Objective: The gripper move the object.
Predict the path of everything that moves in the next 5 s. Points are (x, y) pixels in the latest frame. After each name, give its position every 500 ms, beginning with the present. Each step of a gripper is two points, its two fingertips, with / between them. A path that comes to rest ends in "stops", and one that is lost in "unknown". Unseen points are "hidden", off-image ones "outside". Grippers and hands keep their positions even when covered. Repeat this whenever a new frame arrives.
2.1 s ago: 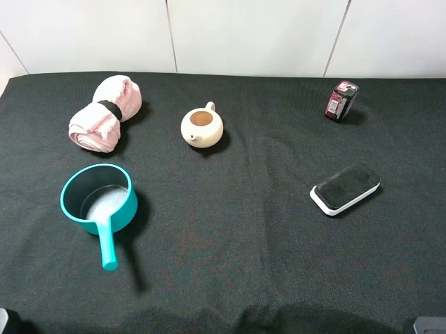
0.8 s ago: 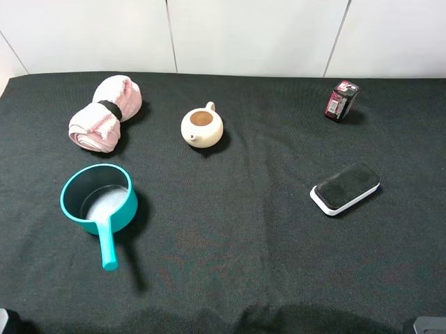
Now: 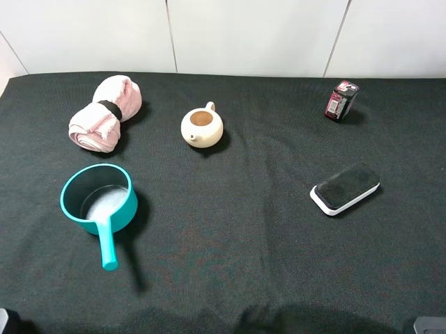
black robot gripper: outside outside outside outside (423, 118)/(445, 85) (397, 127)/(439, 88) (378, 134)/(404, 87) (385, 158)/(389, 101) (392, 172)/(372, 113) (388, 174)/(360, 120) (384, 177)/(352, 127)

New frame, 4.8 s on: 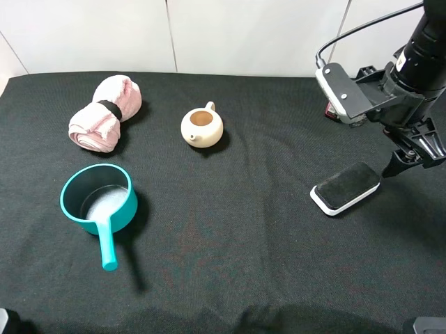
black robot gripper: (385, 175)/(353, 125) (383, 178)/(351, 130) (378, 184)/(346, 139) (371, 191)/(339, 148) (367, 195)/(336, 153) (363, 199)/(333, 157) (360, 201)/(330, 162) (358, 203)/(329, 165) (358, 206)/(328, 169) (358, 207)/(328, 170) (357, 206)/(330, 173)

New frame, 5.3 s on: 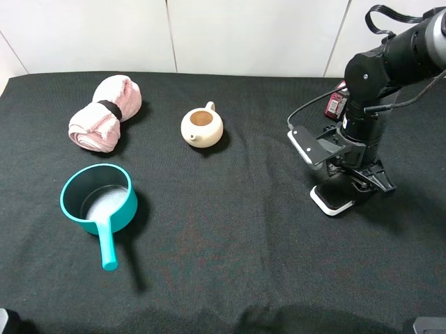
black and white board eraser: (346, 189) (347, 193) (348, 194) (347, 193) (349, 186) (354, 168) (362, 143) (368, 127) (372, 115) (378, 117) (386, 121)
black robot gripper: (355, 205)/(333, 175) (359, 207)/(340, 177) (361, 207)/(341, 178) (360, 206)/(341, 176) (361, 199)/(343, 169) (363, 183)/(351, 151) (366, 161)/(364, 125) (366, 146)/(373, 111) (363, 134)/(380, 100) (367, 134)/(388, 102) (372, 136)/(396, 105)

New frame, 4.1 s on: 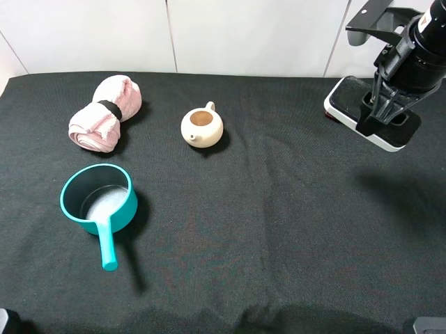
black and white board eraser: (372, 113) (380, 117) (387, 121) (395, 125) (373, 101) (342, 83) (300, 86) (283, 101) (275, 110) (271, 112) (269, 117)
black robot gripper: (362, 132)/(381, 99) (368, 134)/(389, 102) (373, 136)/(397, 106) (379, 138)/(405, 109) (359, 113)/(383, 87) (330, 94)/(352, 70) (290, 95)/(310, 74) (274, 109)/(293, 90) (266, 117)/(285, 99) (261, 119)/(281, 101) (260, 125)/(279, 107)

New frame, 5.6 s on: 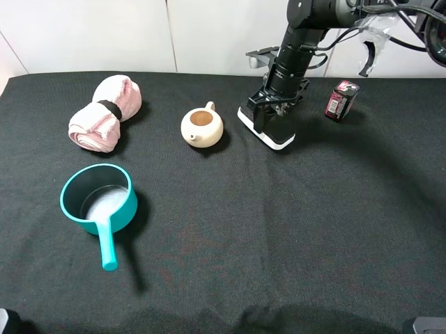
black and white board eraser: (266, 124) (264, 126) (263, 125) (261, 124) (258, 123) (256, 122) (254, 123) stops
black robot gripper: (257, 132)/(276, 114) (256, 134)/(275, 116) (254, 133)/(273, 115) (251, 132)/(271, 114) (249, 131)/(270, 114) (243, 132)/(269, 114) (239, 136)/(269, 118) (253, 126)/(285, 111) (291, 92)/(329, 76) (355, 73)/(404, 59) outside

